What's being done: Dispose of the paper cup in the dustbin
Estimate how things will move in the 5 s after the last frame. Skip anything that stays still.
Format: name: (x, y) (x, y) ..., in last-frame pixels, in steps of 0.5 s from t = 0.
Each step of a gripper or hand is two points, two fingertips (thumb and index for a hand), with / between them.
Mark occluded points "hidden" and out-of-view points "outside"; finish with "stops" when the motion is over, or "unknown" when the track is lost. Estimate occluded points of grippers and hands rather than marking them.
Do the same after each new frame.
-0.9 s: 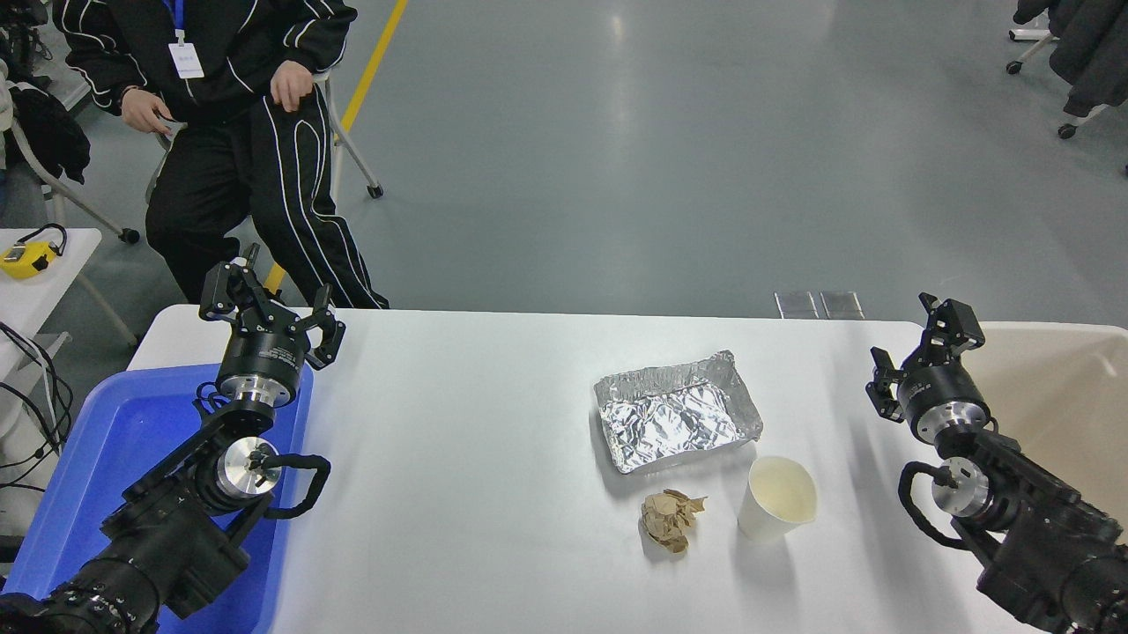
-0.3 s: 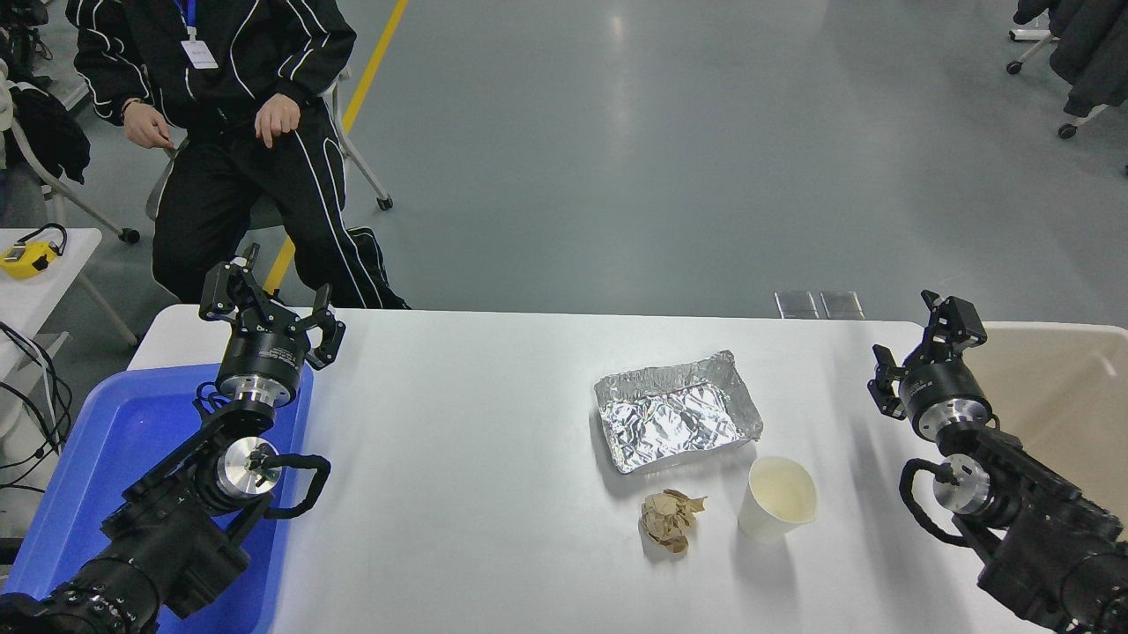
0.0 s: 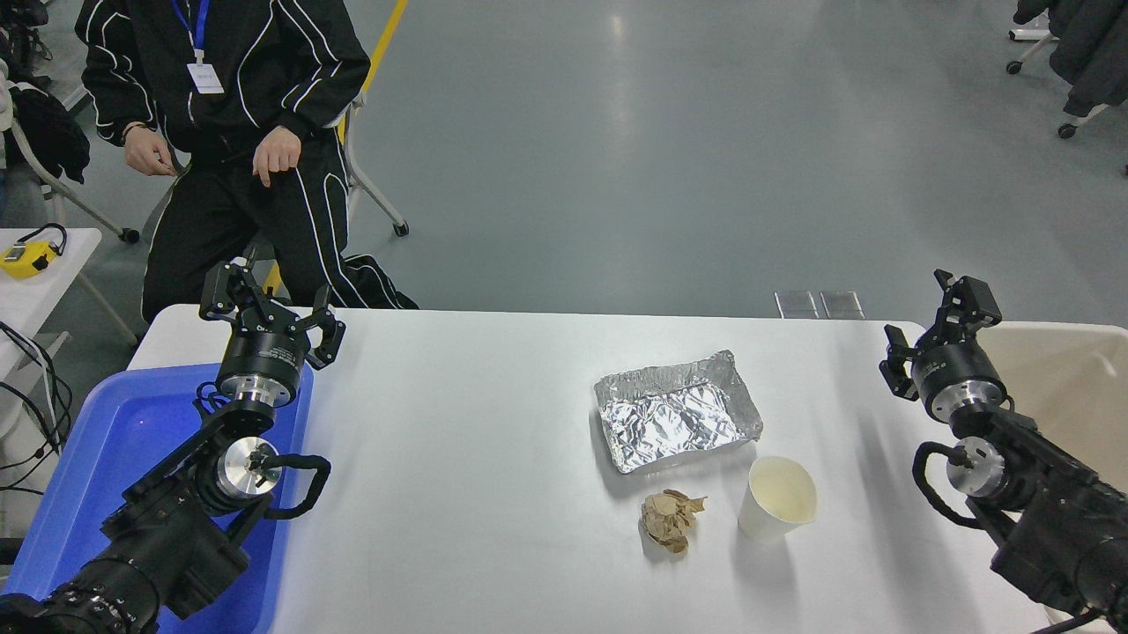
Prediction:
white paper cup: (777, 498) (777, 498) (777, 498) (777, 498) (777, 498) (777, 498) (773, 493) (784, 431) (817, 288) (955, 232) hidden
human hand on the left: (169, 160)/(171, 174) (206, 176)/(209, 194) (218, 166)/(227, 183) (222, 138)/(231, 154) stops
human hand on the right: (256, 171)/(266, 185) (200, 162)/(202, 185) (201, 150)/(201, 171) (204, 128)/(201, 149) stops
robot's right gripper: (941, 271)/(894, 321) (979, 188)/(932, 245) (943, 123)/(947, 185) (788, 320)/(842, 321) (769, 469)/(818, 443) (763, 482)/(811, 466) (774, 488)/(774, 488) (787, 453)/(787, 453) (811, 270)/(811, 270) (1014, 250)/(1014, 250) outside

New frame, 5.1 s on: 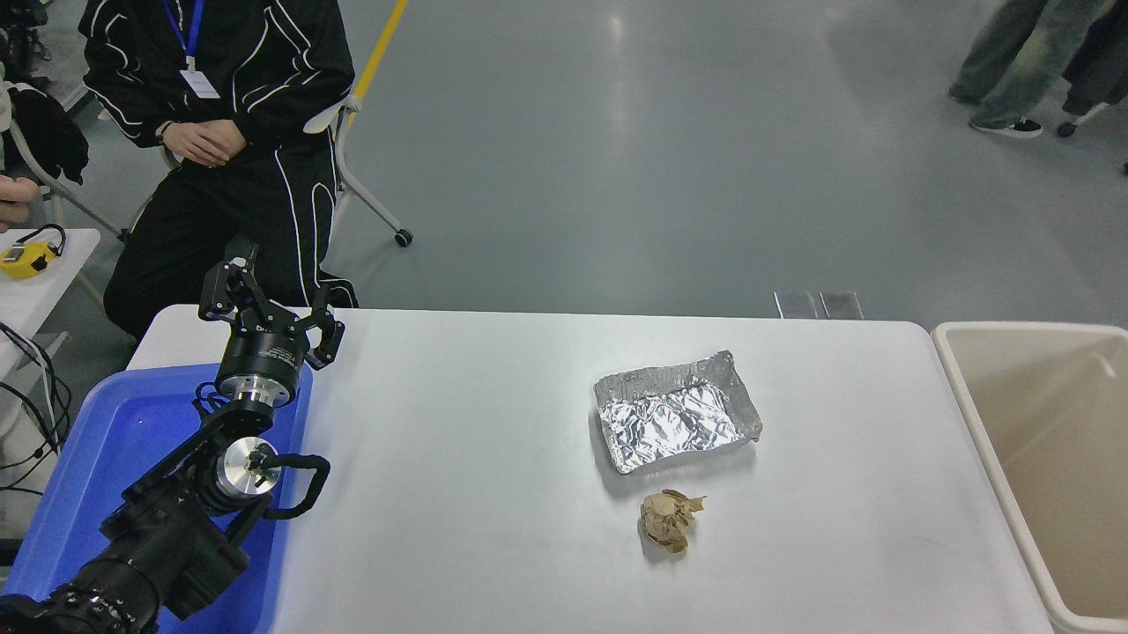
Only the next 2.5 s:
robot's right gripper: outside outside (1118, 451)/outside (1113, 285)/outside (1076, 84)/(1055, 165) (1030, 41)/(971, 116)

